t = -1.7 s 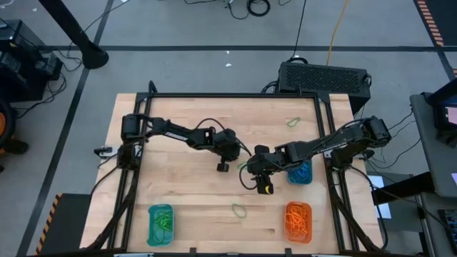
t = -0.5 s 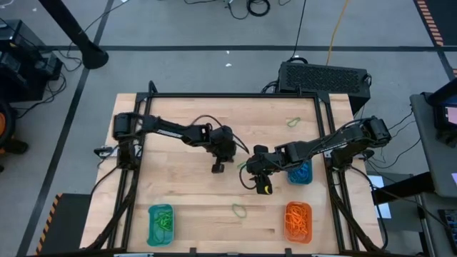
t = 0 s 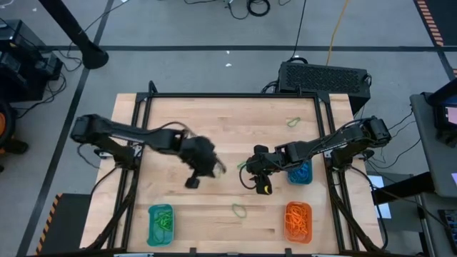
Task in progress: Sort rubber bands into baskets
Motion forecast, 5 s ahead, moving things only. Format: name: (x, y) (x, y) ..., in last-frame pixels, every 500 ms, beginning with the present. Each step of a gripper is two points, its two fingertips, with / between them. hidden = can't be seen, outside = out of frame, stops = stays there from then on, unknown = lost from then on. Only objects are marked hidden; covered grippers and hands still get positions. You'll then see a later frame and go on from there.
green rubber band: (216, 171) (184, 200) (165, 218) hidden hidden hidden (164, 222) stops
robot's left gripper: (215, 175)/(215, 175) (179, 203)/(179, 203) (160, 223)/(160, 223) (161, 229)/(161, 230) (157, 230)/(157, 236) (183, 207)/(181, 212) (219, 184)/(217, 190) (221, 185)/(219, 191) (220, 188)/(218, 193) (220, 188)/(217, 194) (219, 172)/(218, 178)
robot's right gripper: (250, 179)/(249, 171) (240, 182)/(240, 174) (232, 183)/(231, 174) (232, 184)/(231, 175) (232, 184)/(231, 175) (247, 171)/(248, 163) (279, 129)/(283, 125) (283, 125)/(287, 122) (286, 129)/(290, 126) (289, 123)/(289, 123) (257, 132)/(257, 132)

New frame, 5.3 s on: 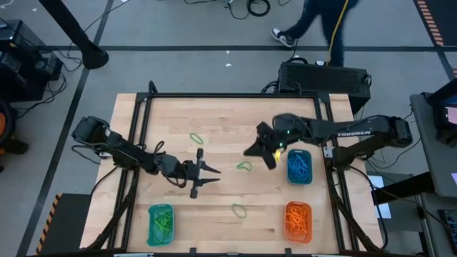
green rubber band: hidden hidden hidden hidden hidden (206, 194) (174, 214) (163, 222) stops
robot's left gripper: (221, 173)/(220, 180) (233, 173)/(232, 189) (238, 178)/(235, 196) (238, 179)/(236, 190) (237, 184)/(237, 185) (205, 200)/(205, 200) (166, 221)/(166, 221) (157, 224)/(157, 225) (158, 217)/(158, 225) (173, 203)/(173, 211) (190, 157)/(191, 165)
robot's right gripper: (244, 152)/(244, 152) (236, 187)/(236, 187) (230, 187)/(230, 187) (230, 184)/(230, 184) (230, 185)/(229, 183) (234, 195)/(231, 186) (238, 205)/(233, 195) (237, 205)/(232, 195) (237, 204)/(232, 194) (239, 200)/(236, 190) (245, 181)/(247, 172)

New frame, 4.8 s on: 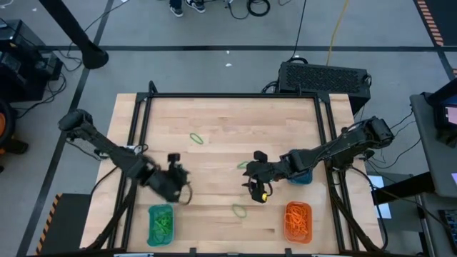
green rubber band: (196, 138) hidden hidden hidden hidden hidden hidden (162, 220) stops
robot's left gripper: (190, 174)/(189, 183) (196, 142)/(197, 149) (201, 140)/(202, 147) (201, 142)/(201, 146) (202, 143)/(202, 143) (191, 173)/(191, 173) (168, 211)/(168, 211) (163, 228)/(163, 228) (164, 223)/(163, 228) (181, 215)/(179, 222) (218, 195)/(216, 202)
robot's right gripper: (242, 185)/(243, 176) (244, 181)/(245, 172) (244, 181)/(245, 172) (244, 181)/(245, 172) (244, 181)/(245, 172) (244, 181)/(245, 172) (241, 181)/(242, 172) (241, 181)/(243, 172) (243, 180)/(244, 171) (248, 178)/(250, 170) (252, 178)/(254, 170)

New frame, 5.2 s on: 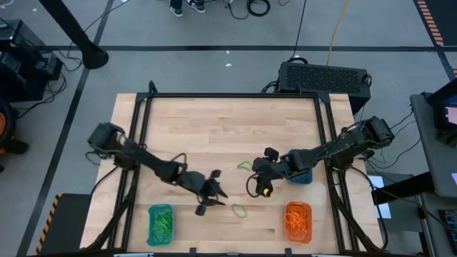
pale green rubber band: (239, 211) (239, 211) (236, 213) (230, 213) (198, 222) (180, 223) (161, 223) stops
robot's left gripper: (227, 198)/(224, 204) (237, 203)/(234, 209) (236, 202)/(233, 208) (231, 210)/(231, 210) (201, 220)/(201, 220) (167, 219)/(167, 219) (157, 218)/(157, 218) (158, 212)/(157, 217) (190, 190)/(189, 195) (220, 157)/(221, 162) (237, 160)/(236, 165)

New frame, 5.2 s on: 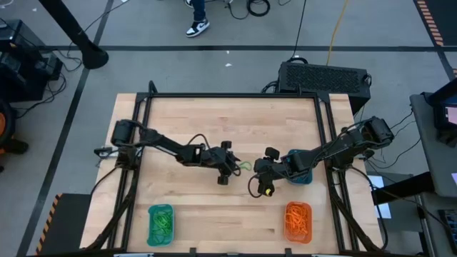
green rubber band: (244, 166) (244, 166) (243, 165) (223, 185) (188, 211) (165, 224) (161, 224) stops
robot's left gripper: (240, 161)/(239, 168) (241, 161)/(241, 171) (240, 165)/(240, 166) (223, 180)/(223, 181) (188, 209)/(188, 209) (165, 219)/(165, 220) (161, 215)/(161, 218) (161, 210)/(160, 217) (195, 197)/(194, 205) (210, 173)/(208, 180) (186, 154)/(185, 162)
robot's right gripper: (255, 177)/(257, 168) (255, 177)/(257, 169) (255, 177)/(257, 169) (256, 178)/(258, 170) (254, 178)/(256, 170) (254, 178)/(256, 170) (254, 178)/(256, 170) (254, 178)/(256, 170) (245, 179)/(247, 170) (246, 170)/(246, 160) (256, 161)/(256, 151)

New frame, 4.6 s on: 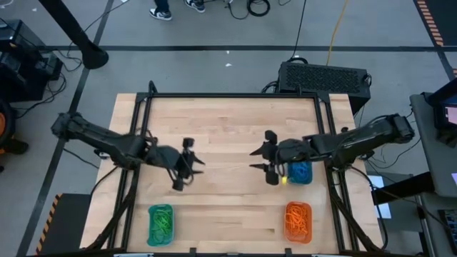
robot's left gripper: (206, 166)/(204, 173) (183, 153)/(182, 160) (178, 150)/(177, 157) (181, 155)/(180, 161) stops
robot's right gripper: (248, 166)/(248, 156) (257, 161)/(257, 151) (266, 157)/(266, 148) (273, 158)/(273, 151) (275, 159)/(276, 152) stops

